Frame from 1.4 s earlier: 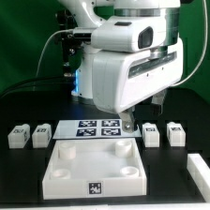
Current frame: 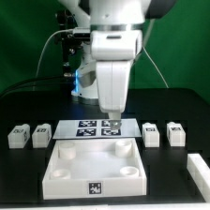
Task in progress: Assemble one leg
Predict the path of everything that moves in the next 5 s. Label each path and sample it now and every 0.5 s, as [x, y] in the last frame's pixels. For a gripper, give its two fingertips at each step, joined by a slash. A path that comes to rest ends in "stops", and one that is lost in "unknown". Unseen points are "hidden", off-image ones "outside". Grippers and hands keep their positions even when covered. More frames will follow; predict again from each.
white square tabletop: [95, 168] [95, 168] [95, 168] [96, 170] [97, 171] [107, 175] [136, 181] [151, 183] [154, 184] stops
gripper: [116, 126]/[118, 114] [98, 141]/[96, 127] [94, 155]/[93, 141] [94, 149]/[93, 147] [94, 149]/[93, 147] [103, 152]/[103, 150] [128, 157]/[128, 156] [141, 160]/[141, 158] [142, 163]/[140, 157] [143, 168]/[138, 153] [142, 168]/[138, 152]

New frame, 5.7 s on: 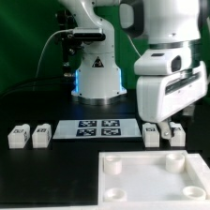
white table leg with tags: [176, 134] [176, 134] [176, 134] [176, 134] [176, 134] [176, 134] [177, 134] [181, 134] [181, 133] [180, 121] [178, 92]
gripper: [165, 140]/[177, 128] [167, 138]/[193, 129] [171, 132]/[204, 126] [171, 127]/[204, 122] [170, 128]/[202, 124] [170, 131]/[200, 129] [168, 134]/[197, 132] [176, 133]/[189, 132] [176, 133]/[189, 132] [172, 117]/[187, 115] [170, 87]/[186, 84]

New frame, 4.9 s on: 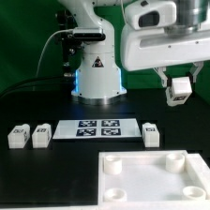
white table leg with tags: [178, 92] [178, 96] [180, 106] [184, 121] [187, 135] [187, 141] [192, 153] [197, 161] [196, 169] [197, 170] [199, 168]
gripper: [171, 86]/[186, 84] [168, 88]/[184, 85] [175, 86]/[193, 83] [169, 101]/[187, 99] [175, 120]/[194, 119] [177, 123]/[197, 122] [179, 136]/[198, 134] [184, 144]/[203, 142] [184, 152]/[203, 149] [185, 153]/[204, 151] [174, 157]/outside

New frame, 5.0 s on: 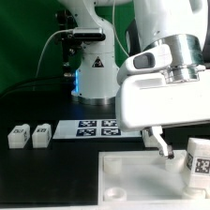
white table leg with tags: [199, 168] [199, 168] [199, 168] [199, 168] [199, 168] [198, 169] [197, 169] [195, 170] [192, 169] [192, 168] [192, 167]
gripper: [174, 157]/outside [172, 157]/outside [172, 158]/outside [180, 160]/outside [172, 160]/outside [180, 158]/[208, 152] [184, 157]/[206, 157] [189, 157]/[203, 165] [195, 155]/outside [176, 153]/outside [168, 159]/outside

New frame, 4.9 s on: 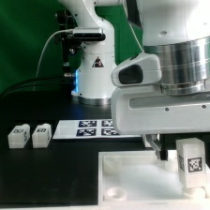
white table leg with tags: [192, 167] [192, 167] [195, 168] [198, 170] [200, 171] [199, 171] [198, 171] [195, 171] [196, 171] [197, 172] [198, 172]
gripper: [168, 159]/outside [175, 160]/outside [185, 159]/[206, 161] [188, 159]/[198, 168] [192, 158]/[200, 168] [181, 156]/outside [169, 163]/outside [184, 161]/[205, 165] [189, 161]/[195, 170] [192, 154]/[204, 172] [184, 157]/outside

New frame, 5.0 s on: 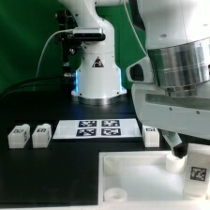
white table leg with tags: [198, 172] [198, 172] [197, 173] [197, 174] [197, 174] [197, 174] [193, 172] [192, 173] [193, 174] [194, 174] [195, 174]
gripper: [184, 157]/outside [176, 160]/outside [188, 159]/[208, 163] [192, 158]/[199, 166] [183, 155]/outside [170, 161]/outside [178, 165]/[207, 162] [181, 163]/[202, 166] [183, 160]/[192, 169] [184, 156]/[196, 173] [188, 158]/outside

